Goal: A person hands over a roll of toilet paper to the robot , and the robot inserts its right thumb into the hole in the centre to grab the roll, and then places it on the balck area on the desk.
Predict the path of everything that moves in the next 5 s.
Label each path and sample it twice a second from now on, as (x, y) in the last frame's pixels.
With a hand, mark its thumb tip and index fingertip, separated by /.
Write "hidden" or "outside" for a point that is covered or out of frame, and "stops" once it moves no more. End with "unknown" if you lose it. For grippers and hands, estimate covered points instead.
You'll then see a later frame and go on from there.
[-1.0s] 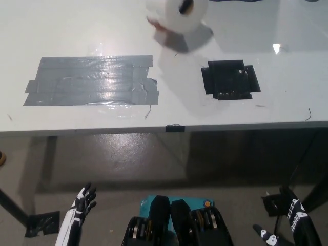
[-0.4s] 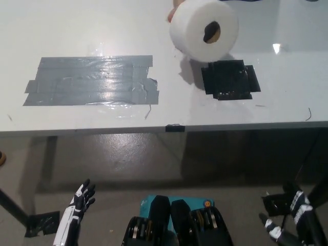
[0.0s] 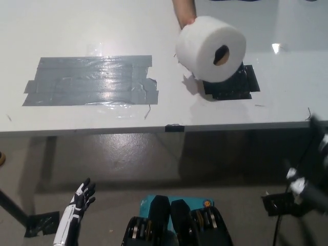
white toilet paper roll: (211, 49) (212, 55) (215, 54) (216, 54) (214, 56) (215, 57) (214, 58) (215, 60) (213, 62) (216, 54) (234, 8)
left white and black robot hand: (86, 192)/(89, 178) (87, 184)/(89, 170) (87, 181)/(90, 168) (88, 182)/(91, 168) (88, 182)/(92, 168) (88, 182)/(92, 168) (88, 182)/(92, 168) (89, 182)/(93, 168) (89, 182)/(93, 168) (90, 179)/(94, 165) (92, 175)/(96, 160)
right black robot hand: (286, 163)/(312, 117) (273, 95)/(296, 33) (252, 67)/(259, 10) (228, 64)/(231, 9) (223, 71)/(227, 20) (224, 67)/(227, 17) (222, 66)/(225, 15) (220, 68)/(220, 21) (217, 69)/(216, 26) (220, 63)/(224, 21) (233, 20)/(249, 1)
human hand: (191, 22)/(192, 52) (190, 28)/(192, 60) (191, 27)/(195, 60) (191, 28)/(195, 61) (188, 31)/(193, 63) (188, 32)/(194, 64) (188, 33)/(193, 65) (188, 36)/(194, 67) (184, 40)/(192, 68) (188, 37)/(192, 65) outside

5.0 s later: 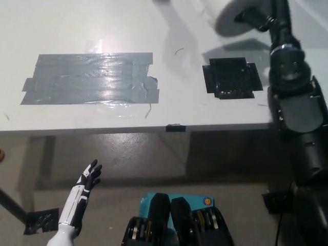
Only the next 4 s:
white toilet paper roll: (235, 5) hidden (254, 26) (254, 58) (250, 49) stops
left white and black robot hand: (92, 174)/(96, 160) (92, 176)/(96, 162) (92, 178)/(96, 164) (92, 176)/(96, 161) (93, 175)/(98, 161) (94, 169)/(98, 155) (95, 162)/(99, 148) (96, 158)/(100, 144) (97, 164)/(101, 151)
right black robot hand: (234, 17)/(251, 0) outside (265, 27)/(269, 0) (274, 32)/(271, 10) (255, 51)/(251, 25) (261, 15)/(273, 6) (263, 34)/(288, 0) (243, 155)/(262, 87) (235, 205)/(257, 147)

